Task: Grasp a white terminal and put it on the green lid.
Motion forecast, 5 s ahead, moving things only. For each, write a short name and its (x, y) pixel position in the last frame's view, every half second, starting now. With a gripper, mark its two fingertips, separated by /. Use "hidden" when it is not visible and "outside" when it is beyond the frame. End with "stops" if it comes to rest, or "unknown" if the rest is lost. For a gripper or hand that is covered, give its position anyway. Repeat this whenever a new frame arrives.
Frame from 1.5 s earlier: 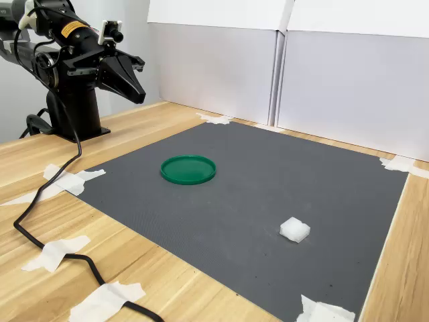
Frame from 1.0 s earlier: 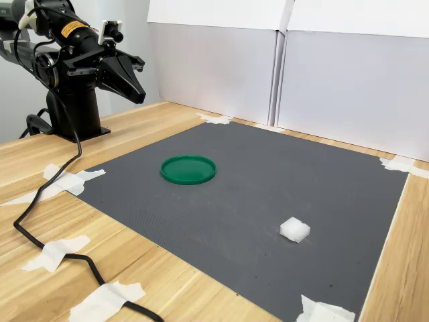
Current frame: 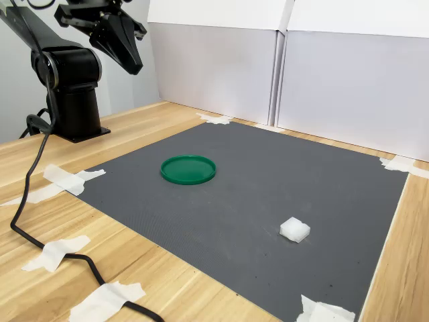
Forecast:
white terminal block: (295, 229) (295, 229) (295, 229) (295, 229) (295, 229) (295, 229) (295, 229) (295, 229) (295, 229) (295, 229) (293, 210)
gripper: (138, 72)/(138, 72) (150, 61)/(150, 61) (196, 66)/(189, 67) (235, 63)/(229, 65) (272, 105)/(280, 122) (282, 147)/(302, 174) (282, 184)/(300, 219) (282, 203)/(298, 240) (287, 213)/(302, 248) (290, 216)/(301, 243) (290, 213)/(298, 234)

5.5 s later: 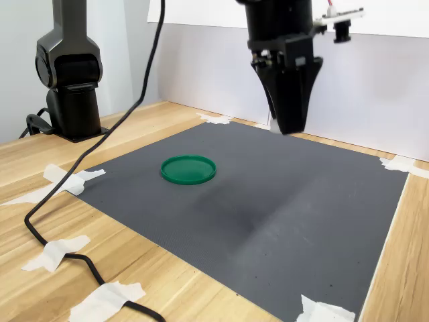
white terminal block: (285, 125) (219, 82) (189, 99) (190, 123) (190, 146) (187, 157) (184, 162) stops
gripper: (284, 122)/(292, 134) (222, 80)/(226, 87) (192, 96)/(195, 102) (191, 121)/(195, 127) (192, 144)/(196, 152) (187, 154)/(190, 163) (184, 155)/(189, 167) (199, 116)/(199, 118) (175, 13)/(175, 13) (152, 40)/(152, 40) (138, 55)/(138, 55)

